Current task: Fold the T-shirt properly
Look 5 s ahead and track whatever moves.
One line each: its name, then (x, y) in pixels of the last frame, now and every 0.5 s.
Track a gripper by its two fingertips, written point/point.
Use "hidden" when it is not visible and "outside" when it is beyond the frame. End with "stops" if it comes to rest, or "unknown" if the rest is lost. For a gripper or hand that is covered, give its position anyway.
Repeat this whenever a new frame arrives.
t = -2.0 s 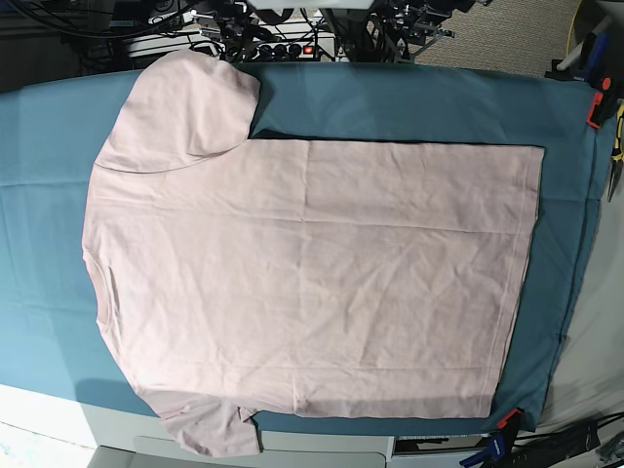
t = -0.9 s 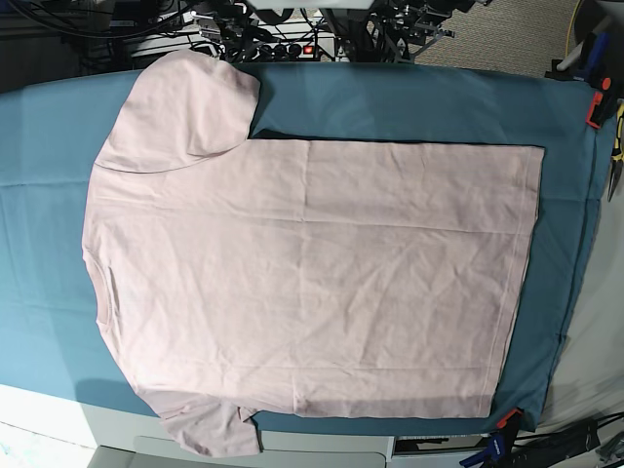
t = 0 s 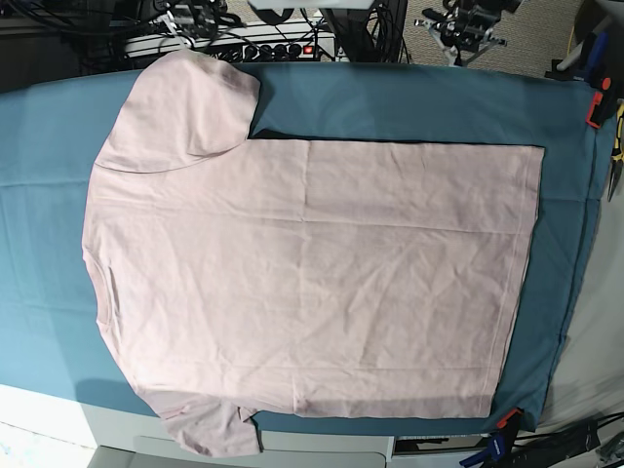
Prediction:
robot's left gripper: (455, 44)/(452, 43) (475, 3)/(472, 3) outside (477, 48)/(473, 45) (479, 72)/(476, 69) (484, 69)/(481, 66) (485, 71)/(481, 68) (485, 75)/(481, 72) (485, 74)/(482, 71) (526, 109)/(506, 99) (547, 155)/(529, 151)
robot's right gripper: (210, 23)/(209, 23) outside (168, 7)/(167, 7) (103, 112)/(102, 112) (41, 119)/(40, 119) (129, 125)/(128, 126) (109, 101)/(108, 100) (120, 101)/(113, 91) (137, 105)/(130, 97) (151, 104)/(150, 103) (151, 103)/(150, 102)

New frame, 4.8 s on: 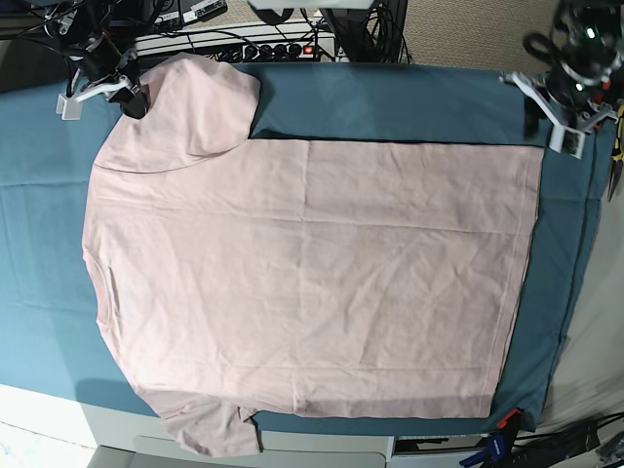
pale pink T-shirt: (295, 266) (295, 266) (295, 266) (295, 266) (295, 266) (295, 266) (295, 266) (297, 265) (299, 243) (299, 217) (295, 204)
robot's left gripper: (544, 146)/(525, 139) (572, 192)/(553, 187) (578, 187)/(559, 184) (580, 172)/(564, 173) (569, 157)/(557, 159) (569, 162)/(557, 164) (529, 175)/(517, 176) (522, 173)/(521, 173) (533, 147)/(532, 147) (534, 103)/(533, 103) (510, 61)/(509, 60)
robot's right gripper: (151, 103)/(150, 103) (151, 103)/(150, 103) (150, 103)/(149, 103) (150, 103)/(150, 103) (150, 104)/(149, 104) (150, 104)/(149, 104) (149, 104)/(149, 104) (147, 104)/(146, 104) (132, 69)/(132, 68) (103, 32)/(103, 32) (104, 23)/(103, 22)

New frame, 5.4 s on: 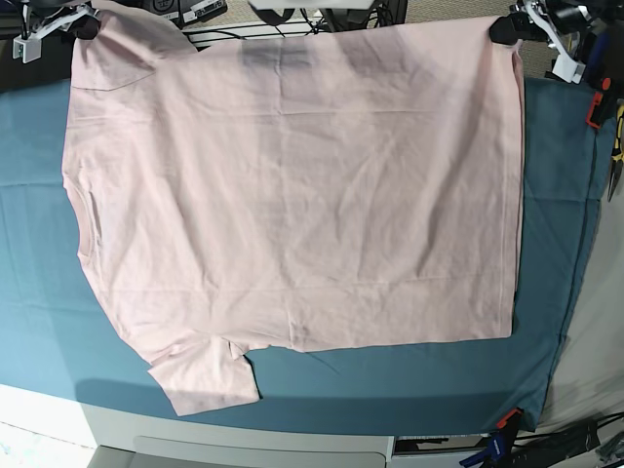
pale pink T-shirt: (293, 193) (289, 187) (287, 192) (286, 205) (285, 218) (285, 221) (285, 226) (286, 228) stops
robot's left gripper: (499, 43)/(498, 43) (499, 41)/(498, 40) (495, 67)/(494, 66) (505, 113)/(504, 113) (513, 141)/(512, 141) (491, 155)/(489, 154) (506, 168)/(505, 167) (513, 168)/(512, 168) (514, 169)/(513, 169) (514, 170)/(513, 170) (528, 188)/(510, 185)
robot's right gripper: (100, 24)/(99, 24) (87, 16)/(87, 15) (95, 29)/(94, 29) (84, 110)/(84, 110) (131, 169)/(130, 169) (143, 182)/(143, 182) (138, 187)/(137, 186) (126, 204)/(125, 204) (124, 207)/(123, 207) stops

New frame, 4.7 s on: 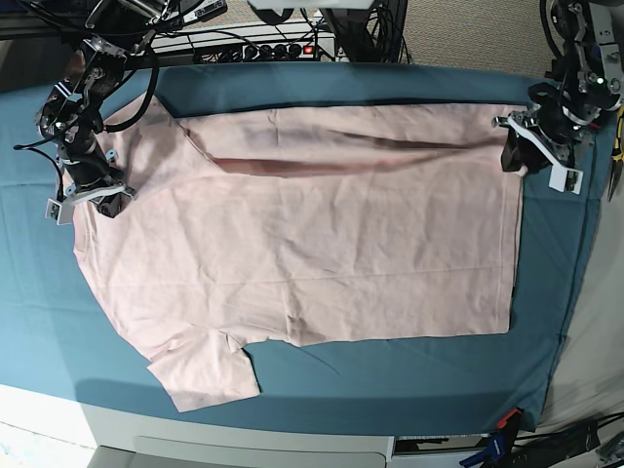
robot's left gripper: (525, 175)/(508, 172) (529, 190)/(511, 187) (528, 188)/(510, 185) (528, 183)/(510, 180) (527, 181)/(509, 178) (522, 169)/(504, 166) stops
robot's right gripper: (123, 207)/(123, 207) (117, 221)/(116, 221) (126, 209)/(125, 208) (109, 200)/(96, 195) (134, 128)/(126, 121) (124, 145)/(114, 142) (70, 159)/(61, 151) (83, 160)/(75, 151) (94, 158)/(92, 157) (121, 184)/(121, 184) (154, 254)/(153, 253)

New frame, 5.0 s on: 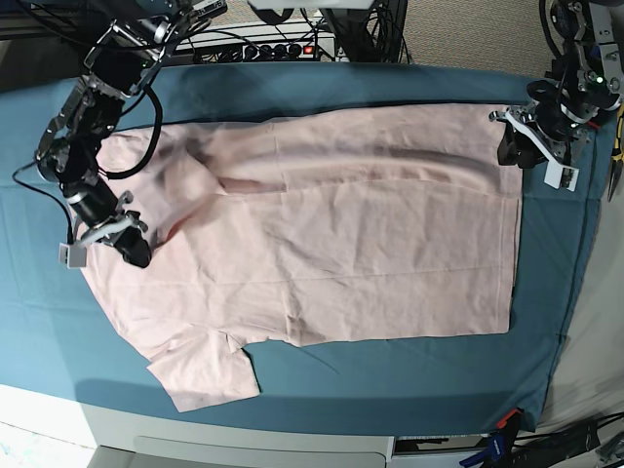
robot's right gripper: (154, 254)/(153, 253) (137, 262)/(136, 262) (131, 292)/(130, 291) (153, 289)/(134, 283) (66, 218)/(55, 206) (77, 171)/(70, 158) (66, 167)/(58, 154) (69, 152)/(61, 140) (82, 153)/(74, 142) (91, 157)/(84, 148) (88, 142)/(88, 141)

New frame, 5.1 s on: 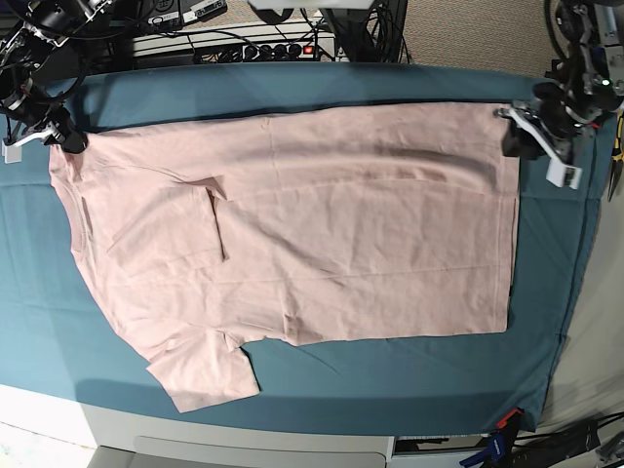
pale pink T-shirt: (289, 231) (289, 231) (289, 231) (289, 226) (290, 220) (285, 207) (277, 193) stops
robot's left gripper: (523, 160)/(506, 157) (542, 123)/(526, 122) (521, 123)/(509, 124) (495, 125)/(487, 124) (490, 116)/(489, 115) (506, 103)/(505, 103) (506, 102)/(504, 102) (505, 100)/(503, 100) (518, 106)/(502, 103) (579, 141)/(560, 135) (592, 222)/(572, 213)
robot's right gripper: (88, 142)/(88, 141) (88, 143)/(88, 142) (88, 144)/(87, 143) (86, 146)/(86, 146) (89, 141)/(88, 140) (92, 110)/(91, 109) (71, 86)/(71, 85) (71, 86)/(71, 85) (71, 92)/(65, 83) (19, 125)/(10, 115) (1, 248)/outside

